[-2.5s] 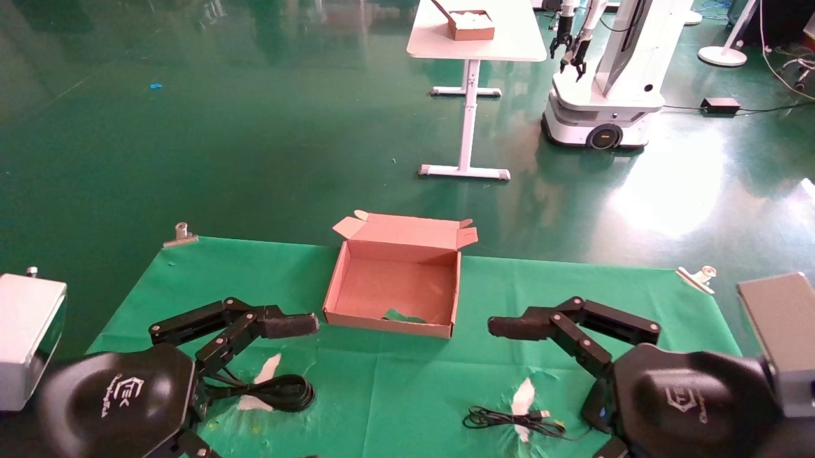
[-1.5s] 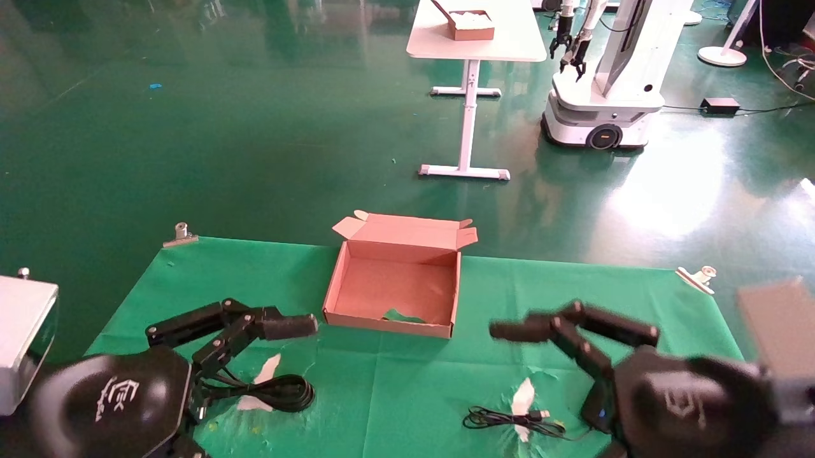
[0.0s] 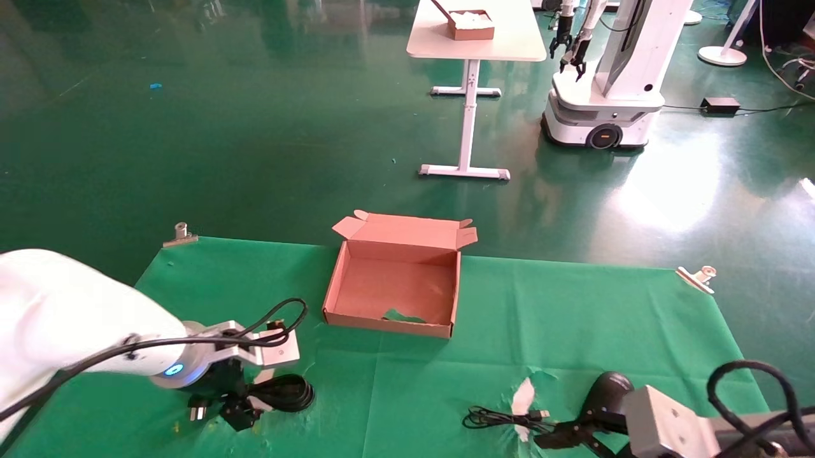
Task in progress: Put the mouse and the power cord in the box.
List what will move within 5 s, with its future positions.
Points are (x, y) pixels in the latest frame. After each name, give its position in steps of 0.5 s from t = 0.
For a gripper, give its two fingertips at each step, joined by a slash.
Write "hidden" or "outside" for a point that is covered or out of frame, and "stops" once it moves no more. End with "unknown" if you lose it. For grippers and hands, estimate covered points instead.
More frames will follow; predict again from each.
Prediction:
black coiled power cord: (259, 393) (259, 393) (259, 393) (259, 393) (259, 392) (257, 387) (253, 379) (252, 377) (315, 294) (398, 258) (406, 287)
black wired mouse: (607, 402) (607, 402) (607, 402) (611, 405) (611, 405) (611, 405) (611, 405) (611, 405) (607, 384) (584, 339) (547, 301)
robot's left gripper: (251, 416)/(249, 366) (255, 403)/(252, 356) (256, 401)/(253, 354) (256, 401)/(253, 354) (256, 401)/(253, 354) (257, 398)/(254, 357) (258, 390)/(256, 366) (260, 380)/(259, 370) (321, 310)/(319, 302) (384, 262)/(384, 254) (387, 277)/(388, 268)
robot's right gripper: outside/(540, 443) outside/(567, 457) (565, 447)/(563, 388) (521, 426)/(522, 374) (521, 433)/(523, 382) (520, 427)/(521, 384) (519, 417)/(519, 393) (519, 403)/(519, 395) (534, 338)/(535, 335) (557, 272)/(557, 268) (564, 231)/(565, 227)

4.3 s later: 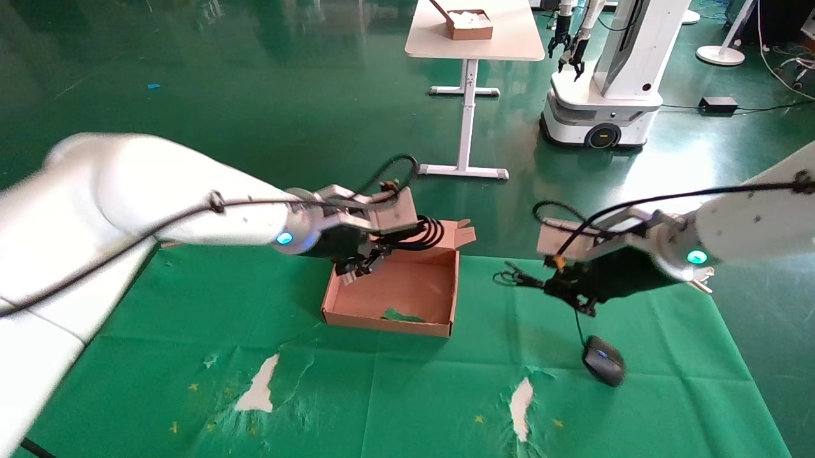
black coiled power cord: (395, 243) (404, 280) (410, 297) (414, 308) stops
black wired mouse: (602, 360) (555, 308) (535, 290) (514, 280) (450, 279) (373, 279) (379, 288) (386, 296) (390, 303) stops
robot's left gripper: (371, 264)/(370, 256) (387, 274)/(387, 266) (387, 279)/(389, 266) (371, 269)/(373, 241) (281, 228)/(274, 187) (267, 227)/(258, 182) stops
robot's right gripper: (547, 294)/(547, 291) (566, 247)/(567, 243) (551, 214)/(552, 210) (520, 203)/(521, 199) (443, 194)/(444, 190) (391, 244)/(391, 240) (385, 239)/(385, 235) (375, 223)/(376, 219) (408, 253)/(409, 250) (412, 256)/(414, 251) (402, 275)/(409, 256)

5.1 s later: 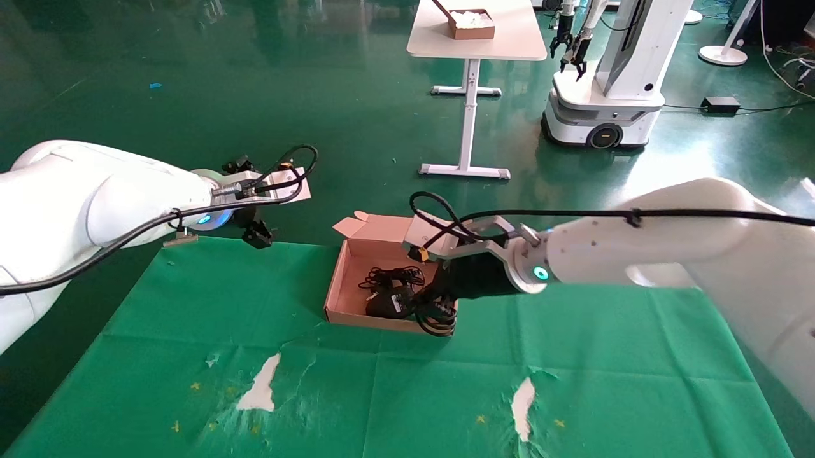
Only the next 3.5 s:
robot's left gripper: (266, 227)/(257, 182) (266, 227)/(258, 182) (284, 268)/(273, 226) (338, 349)/(320, 308) (374, 381)/(354, 335) (362, 397)/(347, 329) outside/(301, 344) outside/(302, 344)
robot's right gripper: (397, 284)/(406, 261) (381, 320)/(401, 281) (397, 336)/(421, 285) (446, 371)/(464, 296) (496, 436)/(502, 327) stops

